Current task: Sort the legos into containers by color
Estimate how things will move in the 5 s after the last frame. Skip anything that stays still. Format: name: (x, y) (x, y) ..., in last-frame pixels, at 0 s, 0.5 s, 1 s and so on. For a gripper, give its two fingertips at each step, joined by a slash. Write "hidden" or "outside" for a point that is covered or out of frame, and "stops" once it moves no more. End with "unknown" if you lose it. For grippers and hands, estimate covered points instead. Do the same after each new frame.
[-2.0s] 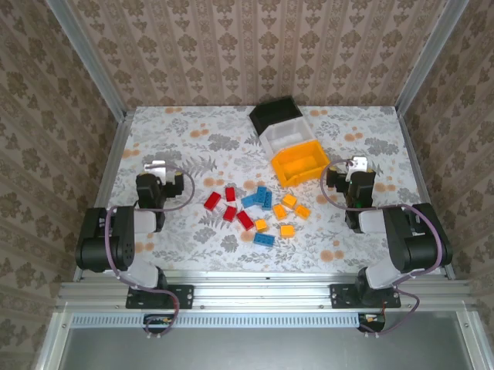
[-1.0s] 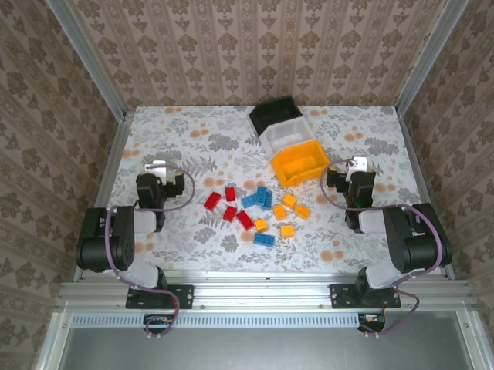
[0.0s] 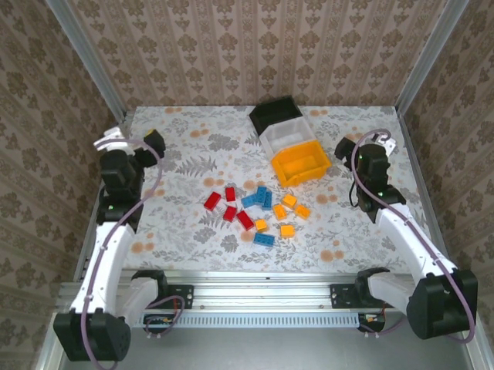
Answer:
black bin: (276, 115) (275, 114) (275, 113) (264, 122) (245, 138) (227, 153) (222, 156) stops
white bin: (287, 138) (287, 137) (286, 136) (279, 141) (269, 149) (259, 157) stops
yellow bin: (300, 163) (299, 162) (298, 161) (296, 161) (294, 161) (292, 162) stops
robot's left gripper: (124, 145)/(151, 132) (150, 186)/(171, 170) (171, 190)/(193, 178) (173, 193)/(195, 182) (172, 195)/(194, 184) (171, 197)/(194, 186) (172, 198)/(196, 187) (180, 202)/(203, 193) (186, 200)/(209, 191) stops
robot's right gripper: (347, 142)/(372, 157) (319, 174)/(340, 185) (305, 176)/(318, 187) (305, 168)/(318, 179) (306, 167)/(312, 171) (307, 160)/(311, 161) (302, 153)/(314, 154) (296, 171)/(308, 170) (297, 213)/(313, 209) (297, 212)/(313, 208) (304, 210)/(313, 209)

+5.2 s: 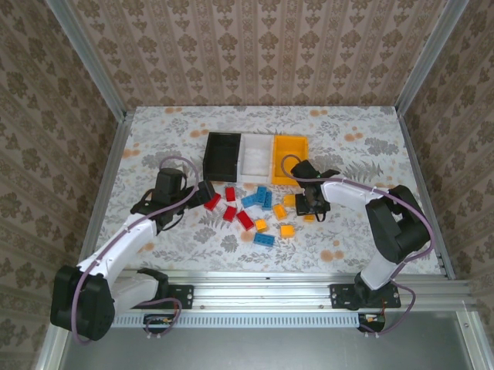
yellow brick: (309, 214) (306, 198) (304, 188) hidden hidden (284, 165) (284, 165) (282, 165) stops
robot's left gripper: (186, 197)/(209, 189) (186, 197)/(209, 189) (188, 196)/(211, 188) (186, 193)/(209, 185) (192, 197)/(214, 189) (214, 206)/(236, 201) (209, 202)/(232, 196) (194, 200)/(218, 194) (191, 201)/(214, 195) (198, 194)/(214, 194) (205, 195)/(222, 198)
robot's right gripper: (303, 211)/(314, 210) (305, 208)/(312, 207) (283, 152)/(290, 152) (281, 158)/(292, 157) (285, 187)/(301, 184) (279, 228)/(297, 225) (285, 227)/(295, 226) (284, 165)/(295, 164) (279, 154)/(292, 153) (281, 157)/(296, 156) (292, 169)/(309, 168)

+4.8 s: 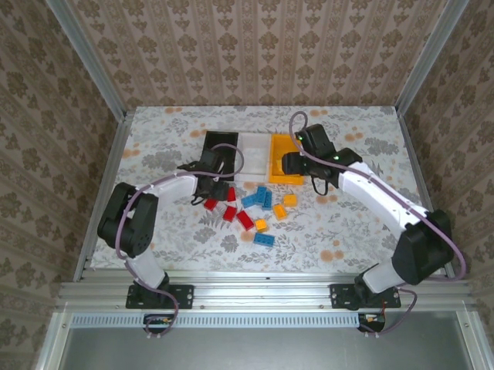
long red brick: (212, 201) (212, 201) (211, 201) hidden (220, 152) (221, 159) stops
blue brick: (261, 195) (261, 195) (261, 195) (261, 195) (261, 195) (261, 195) hidden hidden hidden (253, 166) (253, 166)
robot's left gripper: (207, 191)/(222, 194) (206, 198)/(218, 200) (207, 201)/(215, 202) (207, 157)/(215, 157) (211, 152)/(219, 152) (209, 148)/(226, 148) (194, 192)/(214, 189) (193, 193)/(213, 190) (194, 202)/(213, 198) (198, 204)/(217, 200) (210, 209)/(227, 209)
robot's right gripper: (288, 163)/(305, 163) (290, 174)/(307, 173) (273, 192)/(289, 189) (271, 191)/(287, 188) (272, 194)/(288, 192) (263, 199)/(280, 196) (253, 198)/(272, 196) (257, 196)/(264, 195) (248, 170)/(256, 169) (250, 158)/(261, 156) (249, 160)/(263, 157)

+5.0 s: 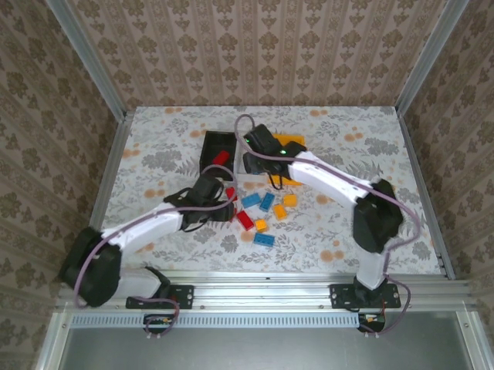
short red brick: (230, 214) hidden hidden hidden hidden hidden (221, 147) stops
robot's left gripper: (213, 209)/(229, 210) (223, 207)/(235, 210) (227, 209)/(235, 211) (213, 169)/(222, 170) (210, 148)/(220, 149) (207, 152)/(221, 152) (198, 190)/(216, 187) (193, 186)/(212, 183) (203, 206)/(226, 201) (216, 211)/(240, 207) (238, 215)/(256, 211)
robot's right gripper: (251, 162)/(265, 159) (277, 190)/(293, 187) (276, 187)/(293, 185) (273, 187)/(289, 185) (269, 205)/(285, 202) (258, 223)/(275, 218) (254, 225)/(264, 221) (258, 218)/(265, 216) (276, 148)/(283, 147) (277, 152)/(289, 151) (280, 159)/(295, 158)

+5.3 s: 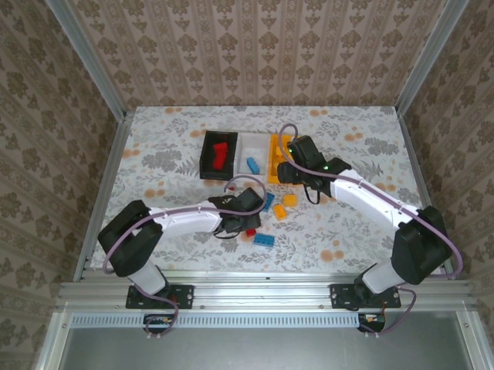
long red brick: (249, 226) (242, 220) (223, 158) (219, 147) (220, 151) (221, 154) (221, 154) hidden (221, 156) stops
short red brick: (231, 194) hidden (231, 194) (231, 194) (231, 194) (231, 194) hidden hidden hidden (227, 148) (227, 148)
robot's left gripper: (237, 224)/(253, 220) (239, 221)/(246, 220) (208, 146)/(215, 144) (212, 148)/(225, 146) (222, 173)/(237, 172) (224, 194)/(239, 192) (225, 196)/(233, 195) (209, 156)/(219, 154) (211, 150)/(223, 149) (211, 159)/(230, 159) (220, 188)/(240, 189)
robot's right gripper: (284, 171)/(299, 170) (290, 177)/(305, 176) (271, 196)/(285, 194) (268, 199)/(283, 197) (270, 200)/(285, 198) (273, 201)/(288, 199) (275, 203)/(291, 201) (280, 206)/(296, 205) (281, 207)/(301, 207) (280, 201)/(297, 201) (284, 199)/(294, 198)

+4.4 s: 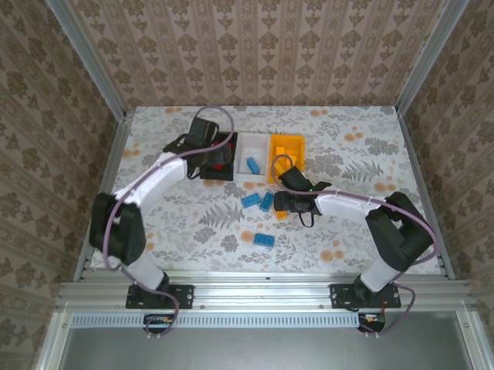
robot's left gripper: (206, 155)/(225, 154) (220, 189)/(240, 190) (223, 194)/(244, 195) (219, 198)/(245, 200) (247, 217)/(270, 228) (244, 228)/(263, 248) (247, 229)/(262, 250) (257, 219)/(270, 233) (259, 227)/(265, 234) (237, 179)/(245, 183) (211, 145)/(218, 146)
robot's right gripper: (280, 203)/(299, 202) (284, 199)/(294, 199) (280, 160)/(291, 159) (278, 160)/(294, 158) (290, 159)/(309, 159) (296, 175)/(315, 175) (295, 175)/(314, 176) (296, 179)/(315, 180) (297, 178)/(316, 179) (295, 187)/(314, 188) (289, 190)/(307, 190)

